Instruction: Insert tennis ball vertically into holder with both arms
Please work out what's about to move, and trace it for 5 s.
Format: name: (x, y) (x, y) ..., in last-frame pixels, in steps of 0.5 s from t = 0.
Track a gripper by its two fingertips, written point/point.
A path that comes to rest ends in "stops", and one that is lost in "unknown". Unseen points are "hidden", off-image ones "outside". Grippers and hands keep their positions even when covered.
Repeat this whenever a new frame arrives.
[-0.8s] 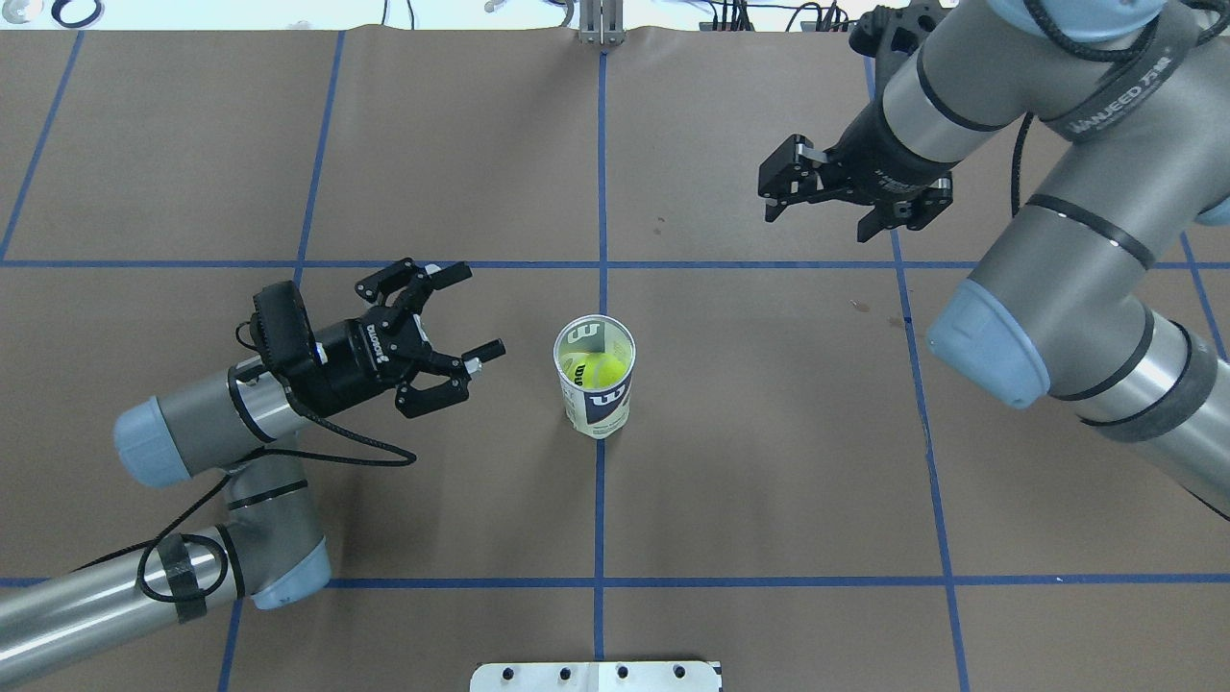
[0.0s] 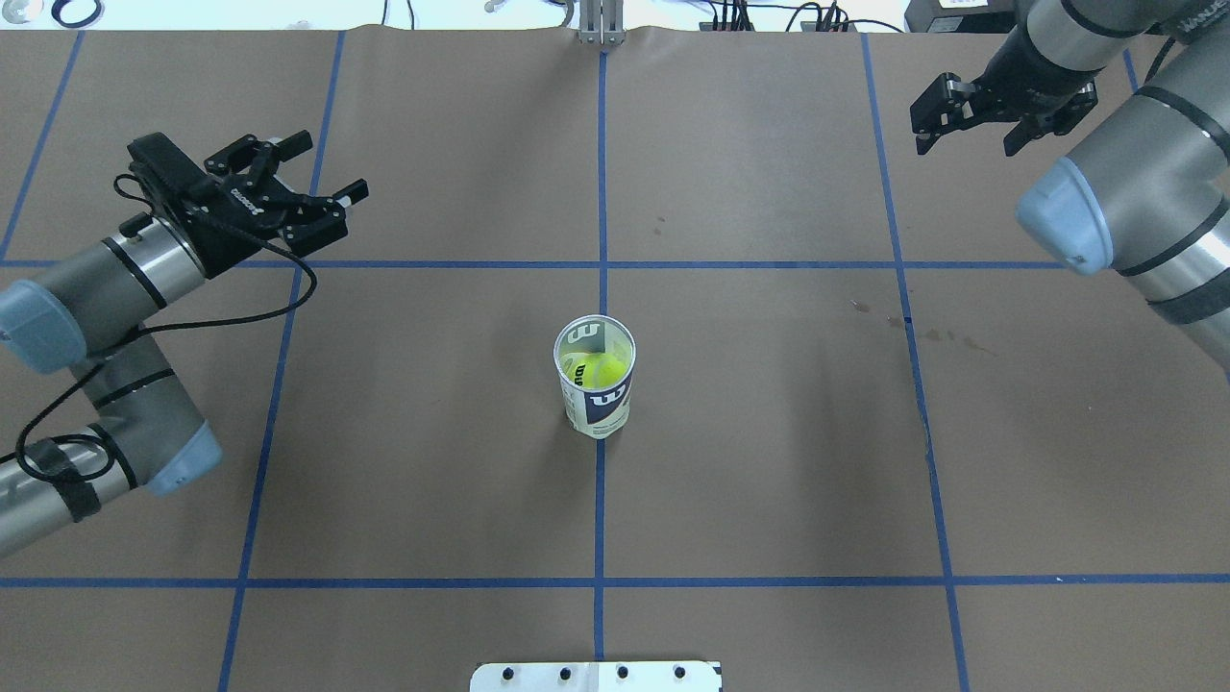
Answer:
robot's left gripper: (316, 140)/(368, 187) (195, 124)/(250, 162) (44, 135)/(105, 158) outside outside outside outside outside outside outside outside
robot's right gripper: (920, 149)/(1001, 149) (971, 123)/(1048, 122) (1019, 106)/(1094, 101) (1093, 116)/(1166, 109) (1168, 148)/outside (1198, 171)/outside (1214, 200)/outside (1225, 212)/outside outside outside outside

